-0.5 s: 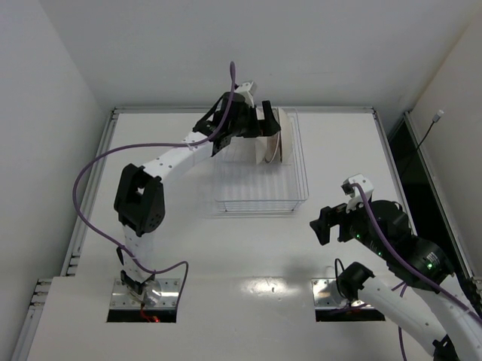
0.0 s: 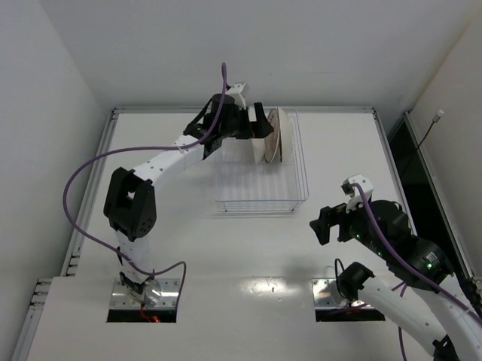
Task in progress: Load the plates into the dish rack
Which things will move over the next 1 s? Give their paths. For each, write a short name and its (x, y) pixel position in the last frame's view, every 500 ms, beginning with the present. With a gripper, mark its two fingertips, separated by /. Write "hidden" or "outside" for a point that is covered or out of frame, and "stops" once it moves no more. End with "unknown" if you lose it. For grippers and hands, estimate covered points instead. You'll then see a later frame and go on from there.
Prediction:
robot's left gripper: (251, 129)/(272, 129) (232, 137)/(253, 137) (201, 131)/(226, 134)

